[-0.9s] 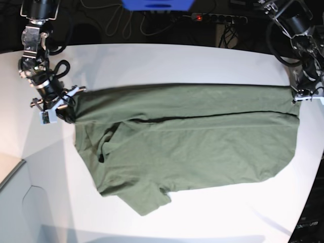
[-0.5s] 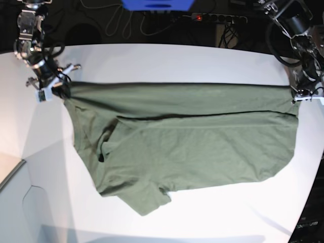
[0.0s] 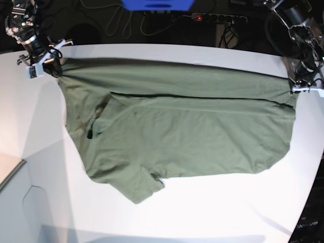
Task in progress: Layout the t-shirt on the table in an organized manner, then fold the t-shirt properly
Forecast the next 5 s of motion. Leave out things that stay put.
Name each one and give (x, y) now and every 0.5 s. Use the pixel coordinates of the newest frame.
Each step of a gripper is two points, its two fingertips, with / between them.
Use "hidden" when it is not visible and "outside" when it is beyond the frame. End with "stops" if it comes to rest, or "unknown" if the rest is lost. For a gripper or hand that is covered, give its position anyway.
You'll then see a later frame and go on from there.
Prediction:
green t-shirt: (174, 125) (176, 113) (175, 111) (175, 110) (175, 110) (175, 110) (173, 111) (163, 111) (163, 111) (162, 111) (159, 112)
robot's left gripper: (297, 87)/(296, 88) (298, 78)/(297, 79) (298, 81)/(297, 81) (300, 81)/(298, 83) (308, 86)/(299, 95) (315, 103)/(306, 112) (314, 115)/(305, 125) (299, 136)/(290, 144) (279, 156)/(268, 163) (273, 149)/(262, 155) (260, 159)/(260, 160)
robot's right gripper: (59, 75)/(58, 76) (67, 57)/(66, 57) (68, 49)/(67, 49) (57, 60)/(42, 64) (61, 129)/(46, 131) (88, 147)/(74, 149) (85, 142)/(84, 142) (71, 135)/(71, 135) (66, 139)/(57, 140) (68, 144)/(58, 147) (68, 140)/(58, 142)

